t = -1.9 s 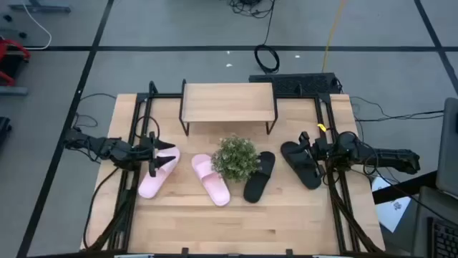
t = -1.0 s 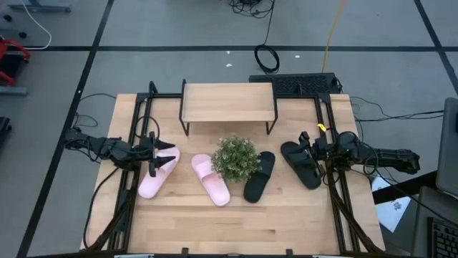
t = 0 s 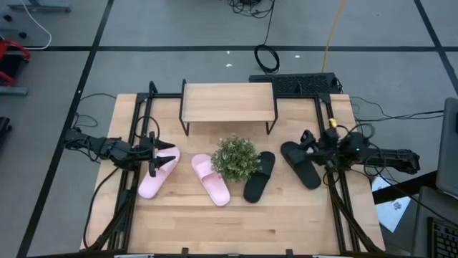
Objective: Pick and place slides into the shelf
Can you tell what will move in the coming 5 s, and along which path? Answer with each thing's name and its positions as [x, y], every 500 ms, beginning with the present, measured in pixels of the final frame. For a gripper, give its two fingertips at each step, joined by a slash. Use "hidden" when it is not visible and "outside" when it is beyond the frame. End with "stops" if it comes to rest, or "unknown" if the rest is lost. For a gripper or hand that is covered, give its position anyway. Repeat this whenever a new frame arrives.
robot's left gripper: [175, 147]/[176, 158] [175, 147]/[176, 158] [164, 131]/[161, 140] [137, 132]/[127, 146] [154, 136]/[148, 151] [159, 156]/[156, 166] [160, 160]/[159, 170] [148, 155]/[150, 168] [155, 165]/[154, 178] [157, 159]/[157, 171] [162, 161]/[162, 172]
robot's right gripper: [304, 154]/[297, 147] [365, 133]/[359, 120] [370, 118]/[366, 104] [358, 116]/[354, 102] [348, 114]/[344, 101] [343, 110]/[340, 98] [340, 110]/[338, 98] [336, 110]/[334, 98] [335, 105]/[334, 94] stops

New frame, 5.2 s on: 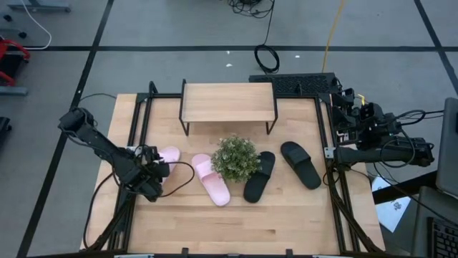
pink slide sandal: [159, 172] [161, 171] [164, 170] [166, 169] [198, 110] [202, 97] [202, 93] [200, 93] [197, 97] [195, 99] [194, 101]
robot's left gripper: [163, 158]/[164, 169] [164, 159]/[165, 170] [162, 170]/[162, 170] [169, 150]/[169, 150] [202, 87]/[202, 87] [201, 83]/[201, 83] [198, 77]/[198, 77] [199, 81]/[199, 81] [195, 88]/[195, 88] [194, 86]/[194, 86] [194, 91]/[194, 92]

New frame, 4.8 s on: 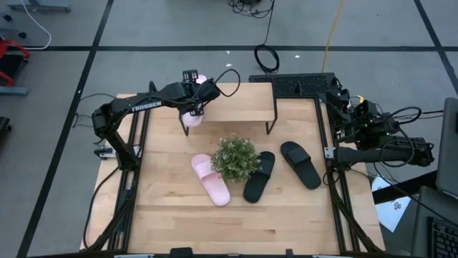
robot's left gripper: [195, 88]/[195, 88] [195, 91]/[195, 93] [197, 88]/[199, 95] [196, 86]/[198, 95] [195, 86]/[197, 97] [188, 103]/[192, 118] [187, 161]/[189, 175] [200, 185]/[205, 199] [197, 183]/[205, 195] [198, 180]/[207, 190] [196, 175]/[206, 184]

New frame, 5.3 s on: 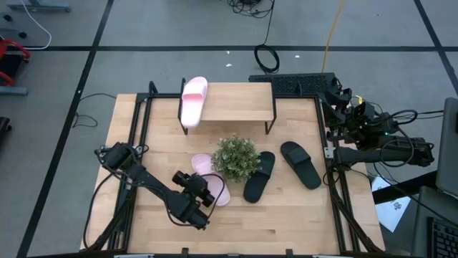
pink slide sandal: [210, 179] [209, 179] [207, 182] [201, 192] [187, 201] [182, 182] [201, 132] [222, 87] [225, 87] [223, 92] [221, 96]
robot's left gripper: [196, 172]/[206, 180] [193, 169]/[203, 175] [198, 173]/[199, 174] [192, 176]/[192, 176] [180, 188]/[180, 188] [176, 175]/[176, 175] [185, 96]/[185, 96] [213, 78]/[213, 78] [213, 78]/[213, 78] [212, 83]/[212, 83] [210, 86]/[210, 86]
robot's right gripper: [323, 101]/[325, 91] [322, 101]/[324, 91] [322, 101]/[324, 91] [322, 101]/[324, 91] [324, 101]/[325, 91] [324, 100]/[326, 90] [328, 95]/[330, 86] [329, 89]/[333, 81] stops

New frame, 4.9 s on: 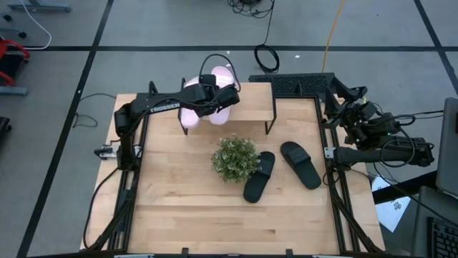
pink slide sandal: [221, 95] [219, 99] [218, 100] [216, 102] [216, 102] [215, 102] stops
robot's left gripper: [210, 86]/[210, 86] [209, 90]/[209, 90] [208, 94]/[208, 94] [206, 92]/[206, 92] [207, 94]/[207, 94] [205, 94]/[205, 94] [203, 93]/[203, 93] stops

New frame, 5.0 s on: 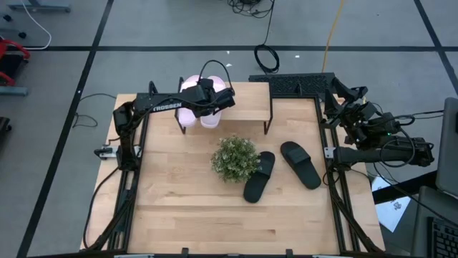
robot's left gripper: [201, 92]/[205, 92] [201, 90]/[205, 90] [201, 90]/[205, 91] [204, 90]/[208, 90] [205, 90]/[209, 91] [204, 93]/[208, 94] [204, 92]/[209, 92] [194, 100]/[199, 102] [196, 116]/[199, 120] [193, 121]/[196, 124] [193, 123]/[196, 127]
robot's right gripper: [327, 88]/[335, 80] [327, 88]/[335, 80] [327, 88]/[335, 80] [327, 88]/[335, 80] [327, 88]/[335, 80] [327, 88]/[335, 80] [325, 88]/[333, 81] [300, 126]/[299, 115] [295, 166]/[287, 159] [293, 173]/[286, 164] [280, 174]/[278, 160]

